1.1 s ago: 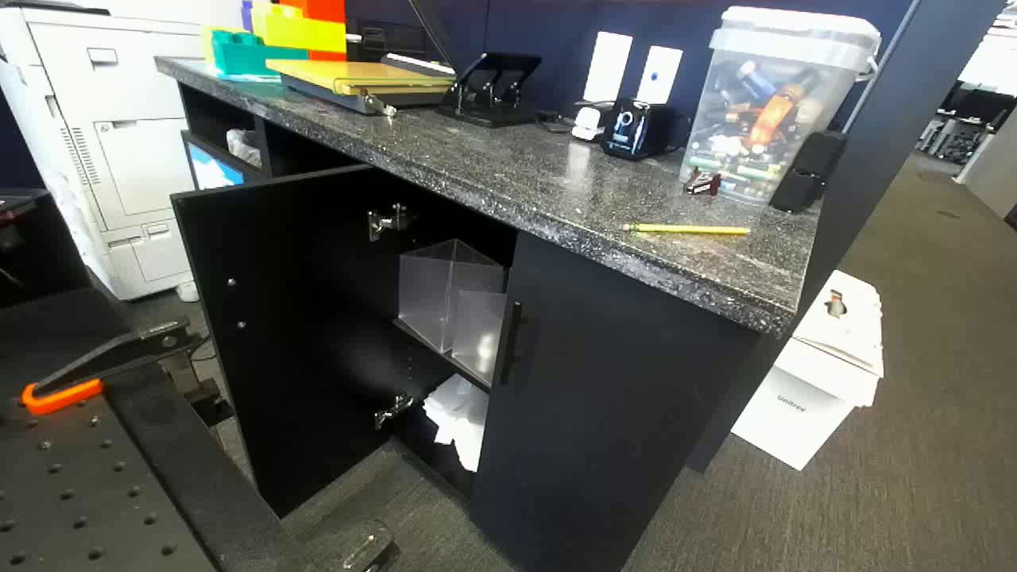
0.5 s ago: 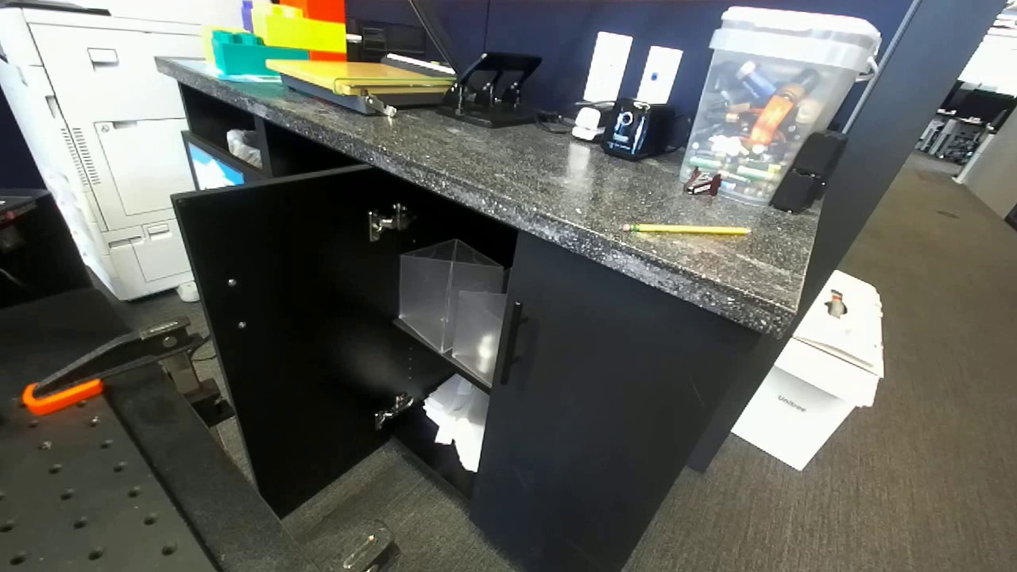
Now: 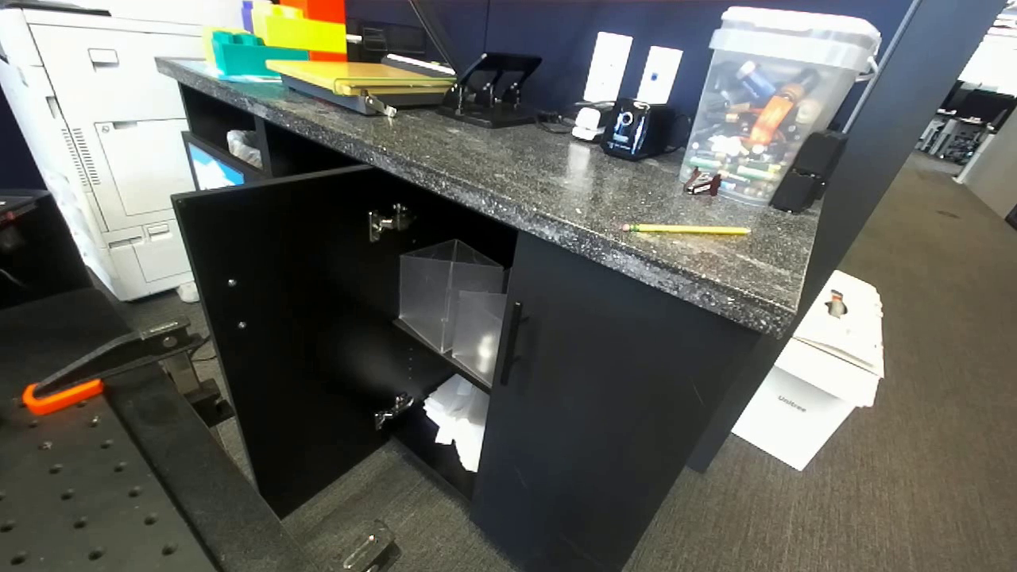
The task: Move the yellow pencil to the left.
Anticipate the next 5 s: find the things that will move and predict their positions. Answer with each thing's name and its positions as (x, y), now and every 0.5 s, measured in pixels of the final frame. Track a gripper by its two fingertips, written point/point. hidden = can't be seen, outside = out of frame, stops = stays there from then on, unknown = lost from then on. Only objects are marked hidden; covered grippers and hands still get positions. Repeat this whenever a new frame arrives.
yellow pencil: (686, 229) (686, 229) (686, 229) (686, 229) (686, 229) (688, 229) (690, 230) (672, 203) (613, 123) (547, 112) (541, 152)
gripper: outside outside (702, 70)/(647, 48) (698, 167)/(656, 140) (693, 220)/(656, 190) (682, 246)/(652, 219) (677, 235)/(666, 224) (680, 232)/(677, 229) (625, 122)/(623, 120) (533, 111)/(534, 109) (525, 159)/(527, 156)

